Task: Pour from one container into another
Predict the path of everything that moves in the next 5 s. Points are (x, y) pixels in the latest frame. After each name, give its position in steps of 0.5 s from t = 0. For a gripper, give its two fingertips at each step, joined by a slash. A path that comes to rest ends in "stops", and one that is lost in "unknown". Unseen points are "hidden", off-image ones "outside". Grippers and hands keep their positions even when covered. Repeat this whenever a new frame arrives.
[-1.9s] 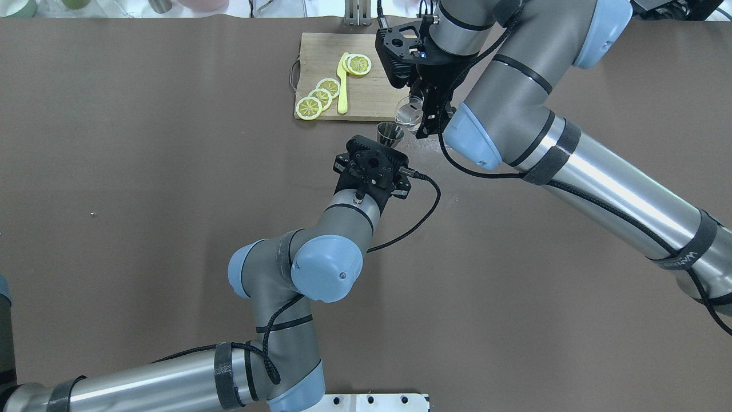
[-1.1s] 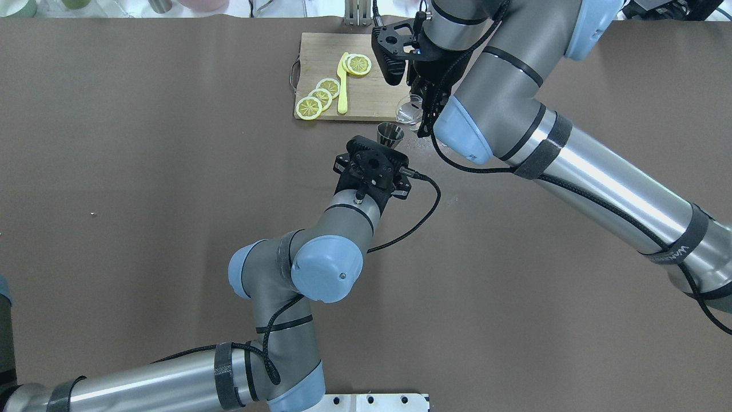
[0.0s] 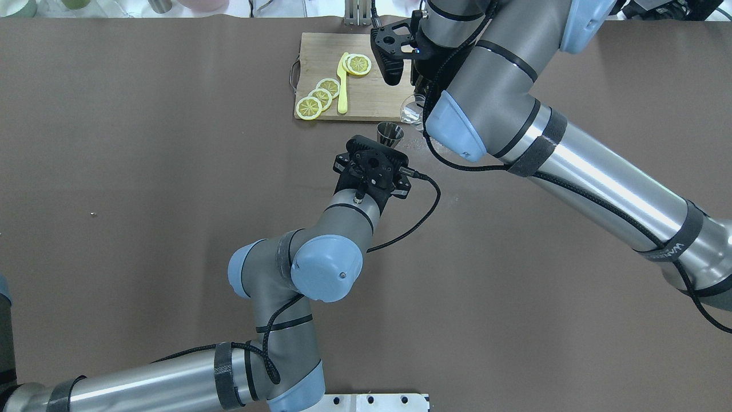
steel jigger: (388, 142) (387, 142) (387, 143) (387, 143) (387, 143) (387, 143) (387, 143) (368, 131) (317, 126) (237, 129) (156, 151)
small clear glass cup: (414, 111) (407, 113) (401, 115) (400, 117) (401, 118) (411, 111) (429, 103) (467, 95) (511, 95) (551, 110) (575, 114)
robot's left gripper: (380, 146)/(389, 150) (379, 146)/(389, 150) (378, 148)/(388, 152) (378, 147)/(388, 150) (379, 145)/(388, 149) (379, 146)/(388, 150) (378, 146)/(388, 150) (363, 136)/(373, 140) (305, 126)/(316, 129) (228, 126)/(239, 129) (153, 147)/(164, 150)
robot's right gripper: (427, 131)/(418, 111) (429, 130)/(419, 110) (416, 133)/(406, 113) (414, 139)/(404, 119) (417, 138)/(407, 119) (424, 128)/(413, 108) (439, 123)/(428, 101) (471, 116)/(460, 94) (512, 112)/(501, 90) (548, 126)/(537, 104) (578, 127)/(568, 105)

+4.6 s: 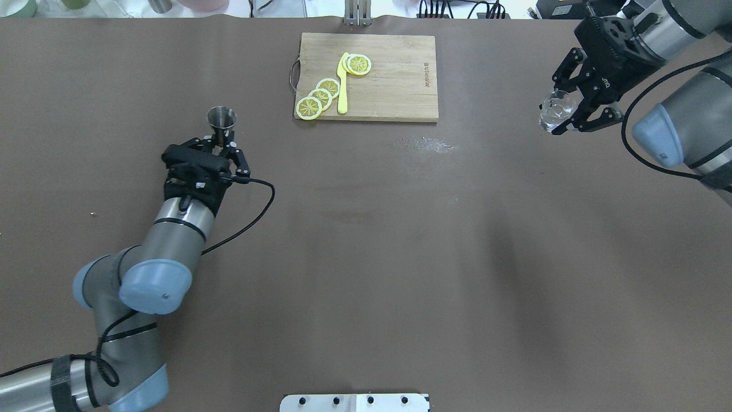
steel jigger: (226, 129) (146, 154) (93, 172) (68, 179) (65, 181) (66, 175) (71, 176) (73, 180) (78, 190) (84, 199) (88, 204)
small clear glass cup: (556, 112) (578, 114) (588, 118) (589, 131) (567, 154) (564, 182) (561, 203) (551, 213) (545, 225) (545, 235) (549, 240)
robot's left gripper: (218, 129)/(228, 132) (144, 150)/(155, 152) (94, 166)/(104, 168) (69, 171)/(80, 173) (64, 173)/(75, 175) (64, 165)/(75, 167) (66, 167)/(78, 168) (69, 170)/(81, 170) (80, 180)/(91, 179) (84, 190)/(94, 190) (88, 196)/(98, 195)
robot's right gripper: (553, 127)/(543, 105) (580, 126)/(570, 105) (584, 130)/(575, 108) (583, 141)/(576, 119) (560, 164)/(556, 142) (554, 190)/(550, 168) (555, 210)/(551, 189) (541, 222)/(538, 200) (536, 233)/(533, 211) (537, 242)/(534, 220) (543, 248)/(539, 227)

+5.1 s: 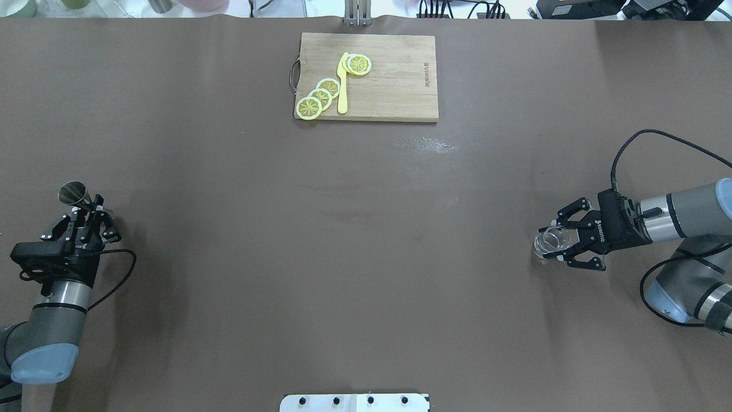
robot's left gripper: (88, 196)/(99, 196) (89, 197)/(100, 197) (92, 201)/(103, 200) (81, 206)/(117, 205) (66, 218)/(113, 218) (27, 235)/(76, 238) outside/(41, 238) outside outside outside outside
robot's right gripper: (543, 249)/(540, 227) (543, 250)/(540, 228) (547, 258)/(541, 224) (550, 262)/(542, 221) (550, 262)/(543, 221) (555, 257)/(548, 217) (561, 247)/(555, 206) (562, 243)/(556, 201) (577, 211)/(576, 168) (617, 146)/(629, 104) (677, 93)/(715, 60)

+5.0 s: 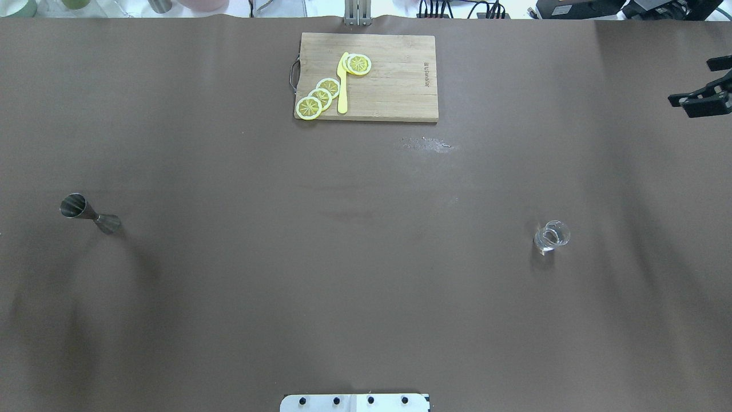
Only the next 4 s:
robot's right gripper: (674, 94)/(710, 60) outside outside outside outside stops

